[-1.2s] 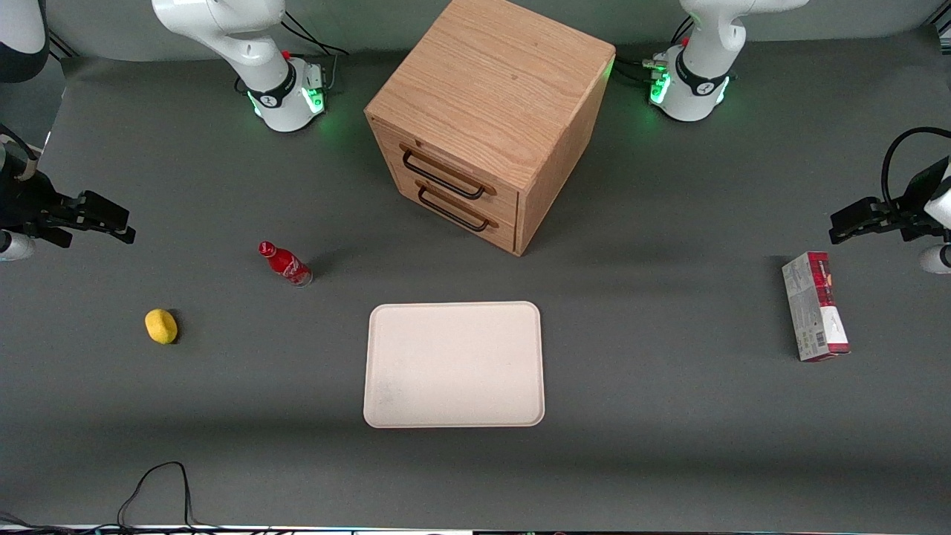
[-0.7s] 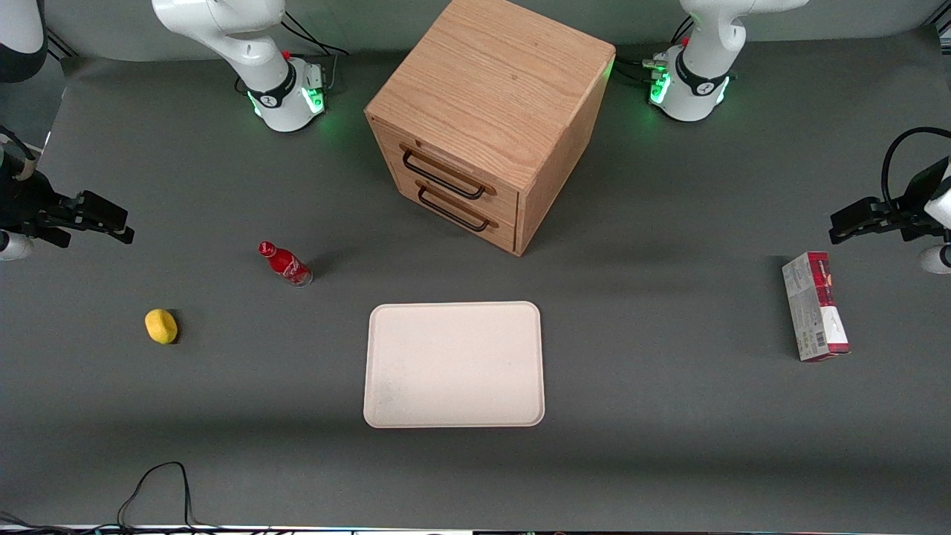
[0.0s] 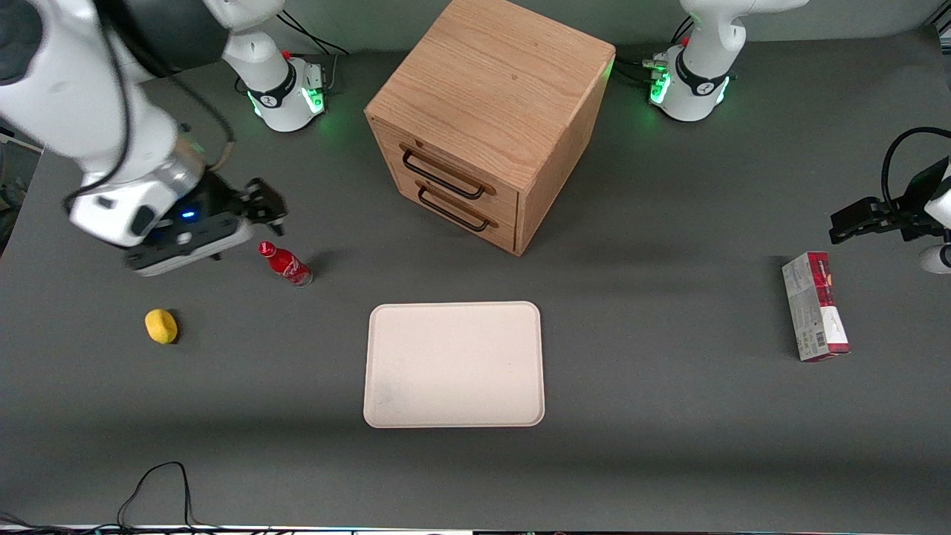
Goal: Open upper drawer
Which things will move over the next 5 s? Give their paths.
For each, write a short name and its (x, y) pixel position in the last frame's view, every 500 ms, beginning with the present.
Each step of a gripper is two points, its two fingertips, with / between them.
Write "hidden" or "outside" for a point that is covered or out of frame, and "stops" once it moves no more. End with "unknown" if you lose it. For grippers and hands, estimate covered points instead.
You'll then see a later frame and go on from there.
gripper: (219, 246)/(277, 226) (362, 194)/(407, 160) (391, 186)/(425, 146) (404, 174)/(432, 128) (396, 178)/(423, 133) (400, 194)/(427, 151) (407, 199)/(433, 159) (407, 203)/(432, 164) (409, 208)/(434, 171) (409, 211)/(434, 174) (398, 224)/(424, 187)

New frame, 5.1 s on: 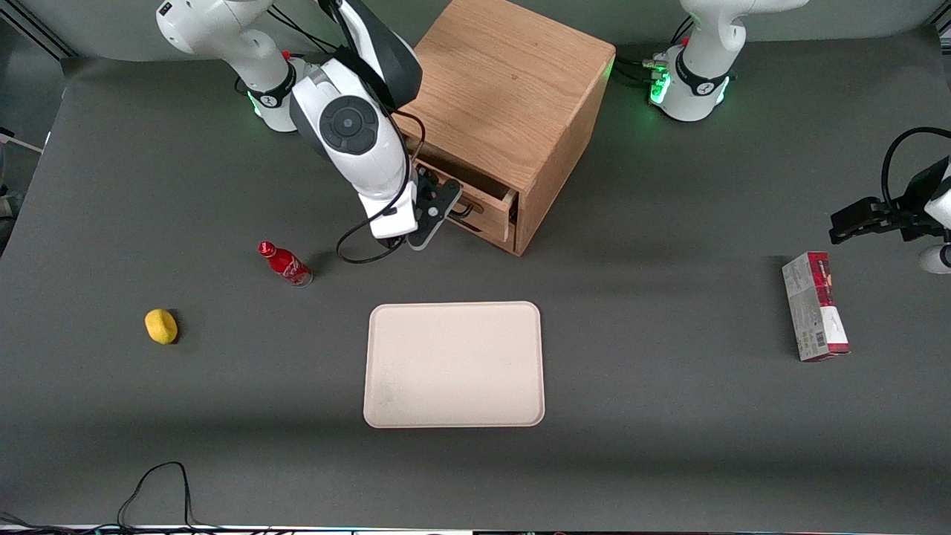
wooden drawer with black handle: (474, 140) (457, 163) (447, 179) (437, 192) (429, 203) (422, 215) (418, 221) stops
gripper: (396, 227)/(423, 191) (380, 252)/(408, 215) (370, 268)/(398, 231) (353, 285)/(383, 248) (344, 294)/(375, 258) (330, 306)/(363, 272) (326, 311)/(359, 276) (299, 313)/(338, 274) (208, 292)/(264, 272) (112, 268)/(173, 262) (75, 254)/(134, 251)

